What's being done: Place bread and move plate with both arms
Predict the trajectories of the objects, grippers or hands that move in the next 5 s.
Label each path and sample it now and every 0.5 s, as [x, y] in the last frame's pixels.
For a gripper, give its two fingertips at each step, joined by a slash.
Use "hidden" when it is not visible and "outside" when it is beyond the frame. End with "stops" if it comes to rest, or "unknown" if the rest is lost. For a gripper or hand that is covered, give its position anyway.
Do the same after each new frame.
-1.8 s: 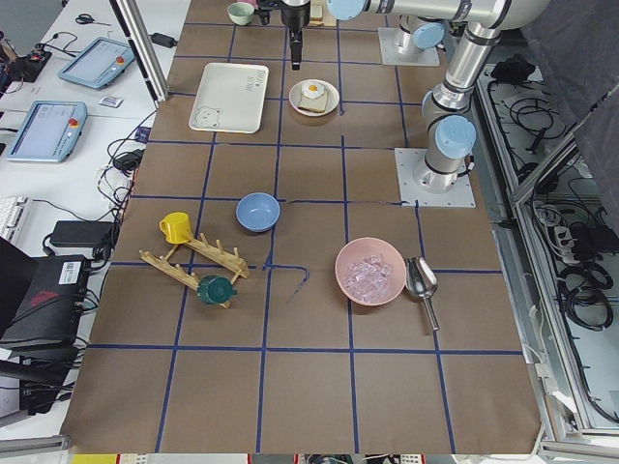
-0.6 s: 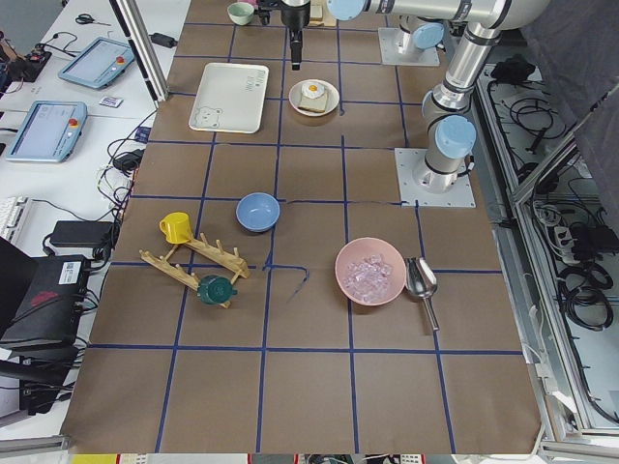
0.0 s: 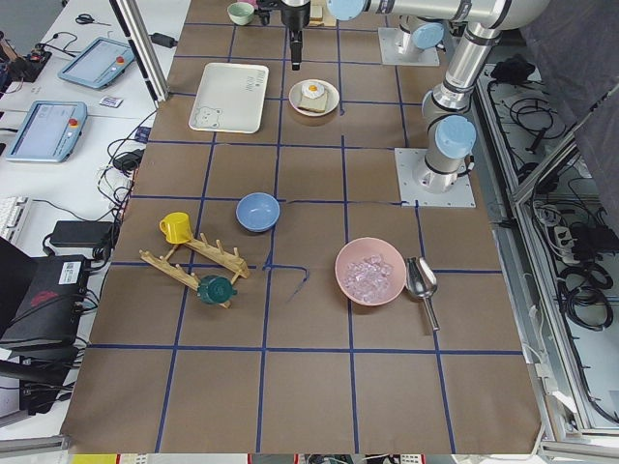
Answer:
robot's right gripper: outside outside outside outside outside outside outside outside [302, 5]/[303, 0] [304, 9]/[305, 4] [305, 11]/[306, 7]

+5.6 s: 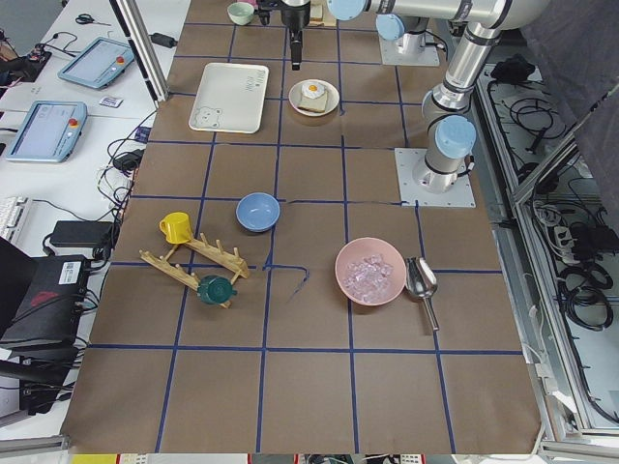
plain bread slice: [313, 13] [314, 10] [314, 7] [312, 3] hidden hidden hidden [306, 82] [310, 89] [308, 93] [306, 96]
robot's right gripper: [306, 12]/[306, 10] [306, 10]/[306, 9] [307, 5]/[307, 4] outside outside outside [291, 41]/[291, 41] [304, 76]/[304, 76] [309, 84]/[309, 84] [307, 86]/[307, 85] [303, 83]/[303, 80]

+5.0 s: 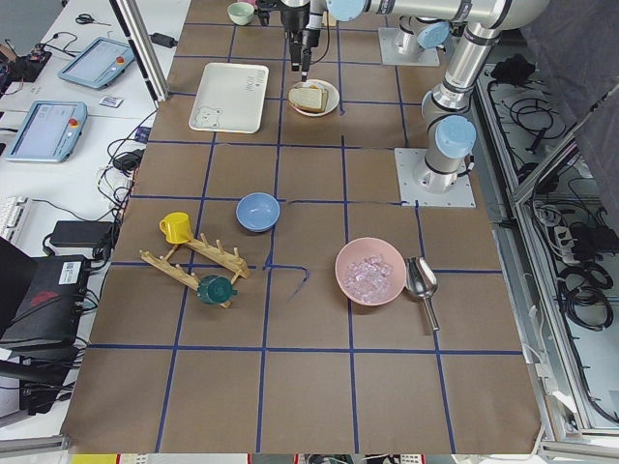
robot's left gripper: [296, 72]/[294, 51] [296, 72]/[294, 51] [296, 72]/[294, 51] [297, 71]/[295, 51] [300, 72]/[298, 51] [301, 74]/[299, 53] [305, 92]/[299, 73] [305, 111]/[298, 95] [316, 119]/[311, 103] [317, 125]/[315, 111] [316, 127]/[314, 114]
robot's right gripper: [303, 83]/[303, 80] [292, 73]/[293, 68] [279, 41]/[280, 33] [280, 3]/outside outside stops

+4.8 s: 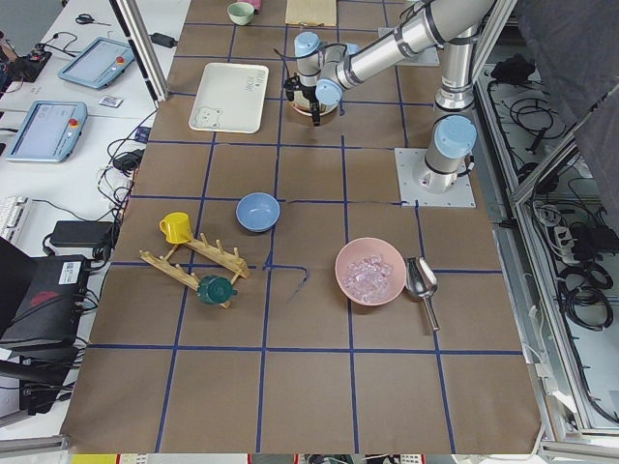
plain bread slice: [306, 97] [306, 97] [302, 96] [293, 94] [271, 87] [246, 81] [231, 79] [229, 85] [228, 91] stops
round cream plate: [314, 98] [314, 98] [310, 97] [301, 95] [280, 87] [254, 81] [237, 79] [236, 85] [235, 91] stops
bread slice with fried egg: [313, 97] [313, 97] [309, 97] [300, 95] [279, 87] [253, 81] [237, 79] [236, 86] [235, 92] stops
robot's left gripper: [316, 127]/[314, 112] [316, 127]/[314, 116] [314, 120]/[314, 119] [305, 115]/[305, 114] [285, 105]/[285, 104] [263, 101]/[263, 100] [241, 96]/[241, 95] [233, 107]/[232, 106] [241, 108]/[240, 105] [245, 99]/[240, 80] [276, 72]/[270, 50]

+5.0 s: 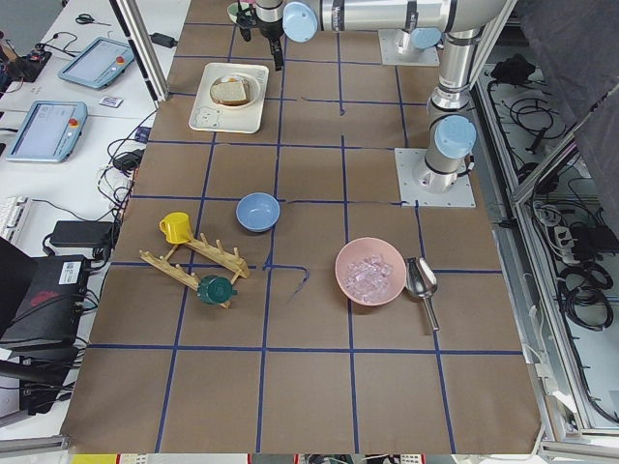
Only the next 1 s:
robot's left gripper: [280, 71]/[274, 49] [300, 75]/[298, 56] [296, 74]/[296, 55]

